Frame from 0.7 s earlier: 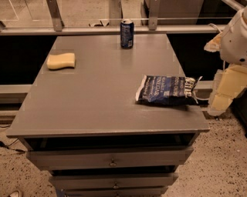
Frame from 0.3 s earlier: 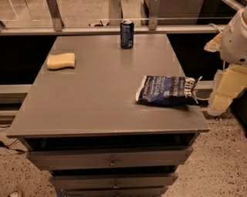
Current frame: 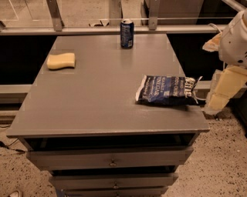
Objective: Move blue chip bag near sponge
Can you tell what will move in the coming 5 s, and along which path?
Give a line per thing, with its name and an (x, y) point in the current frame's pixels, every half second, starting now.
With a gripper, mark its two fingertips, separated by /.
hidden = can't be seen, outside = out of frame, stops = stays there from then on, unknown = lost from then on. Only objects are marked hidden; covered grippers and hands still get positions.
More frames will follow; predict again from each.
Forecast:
blue chip bag: (167, 90) (167, 90) (167, 90) (167, 90) (164, 88) (160, 84) (153, 68) (147, 67) (135, 65) (123, 63) (114, 59)
robot gripper: (208, 112)/(203, 48) (194, 113)/(193, 56) (184, 113)/(185, 63) (178, 113)/(180, 70) (171, 104)/(174, 72) (165, 90)/(168, 71) (156, 69)/(160, 56) (151, 68)/(154, 55) (140, 67)/(144, 54) (128, 65)/(132, 53) (119, 62)/(123, 50)

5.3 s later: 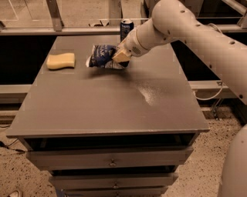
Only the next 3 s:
blue chip bag: (108, 57) (101, 56) (98, 56) (98, 57) (99, 58) (100, 60) (98, 62)
robot gripper: (113, 59)/(117, 47) (106, 57)/(111, 46) (103, 58)/(108, 46) (103, 60)/(107, 47) (103, 63)/(109, 49) (104, 67)/(113, 48) (106, 75)/(120, 40)

